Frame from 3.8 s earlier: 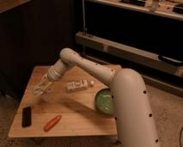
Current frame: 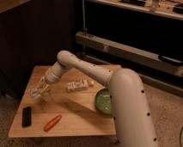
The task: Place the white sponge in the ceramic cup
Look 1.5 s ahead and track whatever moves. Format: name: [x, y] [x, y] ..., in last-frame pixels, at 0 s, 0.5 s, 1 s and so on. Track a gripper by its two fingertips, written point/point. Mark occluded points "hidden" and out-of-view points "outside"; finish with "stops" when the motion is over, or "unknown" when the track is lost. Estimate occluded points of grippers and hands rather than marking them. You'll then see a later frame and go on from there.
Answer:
white sponge: [36, 93] [31, 90] [35, 87] [39, 86]
robot's right gripper: [39, 92]/[38, 89] [34, 89]/[31, 84] [42, 91]/[33, 79] [45, 89]/[37, 77]

